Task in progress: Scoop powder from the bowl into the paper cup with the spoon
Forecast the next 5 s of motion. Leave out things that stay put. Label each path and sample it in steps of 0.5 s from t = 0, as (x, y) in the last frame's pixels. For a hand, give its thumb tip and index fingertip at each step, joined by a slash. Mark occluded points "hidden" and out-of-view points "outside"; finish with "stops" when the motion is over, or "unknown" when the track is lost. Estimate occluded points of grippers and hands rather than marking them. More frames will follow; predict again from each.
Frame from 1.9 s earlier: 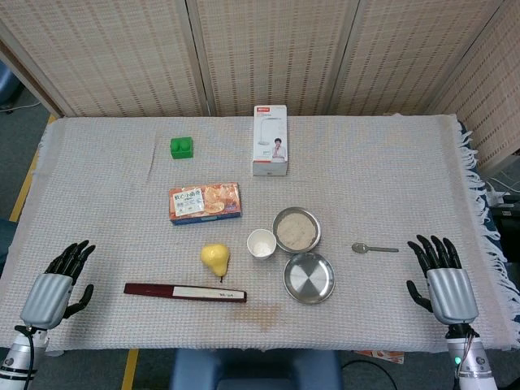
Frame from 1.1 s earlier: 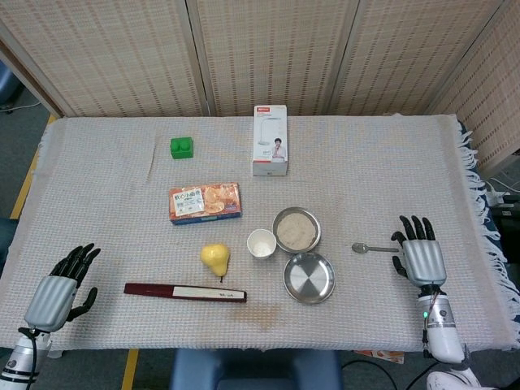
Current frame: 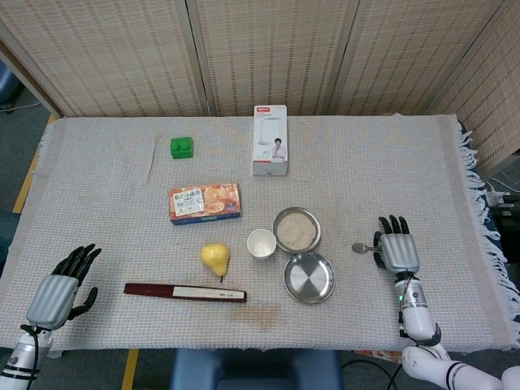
metal spoon: (373, 249) (373, 249) (372, 251) (371, 247) (357, 230) (331, 211) (314, 209) (310, 214) (305, 220) stops
right robot hand: (376, 252)/(375, 245) (376, 252)/(376, 246) (375, 253)/(375, 248) (374, 249)/(374, 244) (361, 232)/(361, 225) (332, 213)/(329, 208) (314, 211)/(310, 207) (310, 216)/(305, 212) (306, 222)/(301, 218) (307, 224)/(304, 219) (311, 225)/(307, 219)

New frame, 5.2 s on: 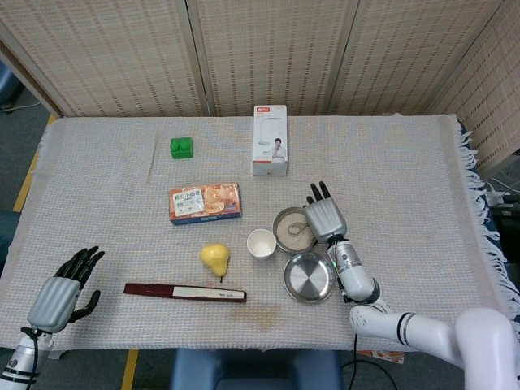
metal spoon: (307, 224) (298, 224) (282, 226) (274, 231) (273, 232) (266, 236) (272, 236) (281, 236) (305, 255) (311, 274) (311, 272)
right robot hand: (312, 225)/(309, 219) (303, 224)/(299, 219) (287, 226)/(283, 220) (277, 231)/(272, 226) (273, 232)/(266, 229) (272, 234)/(265, 232) (276, 236)/(268, 233) (283, 236)/(272, 233) (310, 259)/(307, 253) (315, 275)/(310, 267) (318, 273)/(310, 260)

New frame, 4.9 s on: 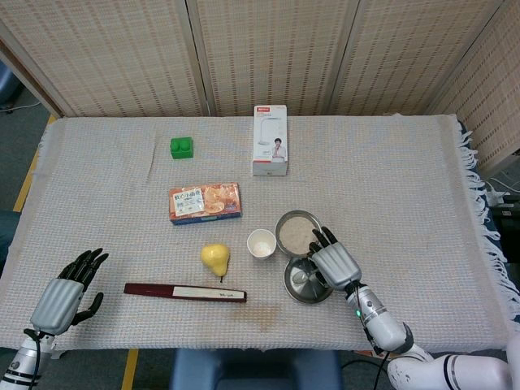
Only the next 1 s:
right robot hand: (317, 273)/(311, 266) (323, 271)/(303, 235) (373, 275)/(364, 229)

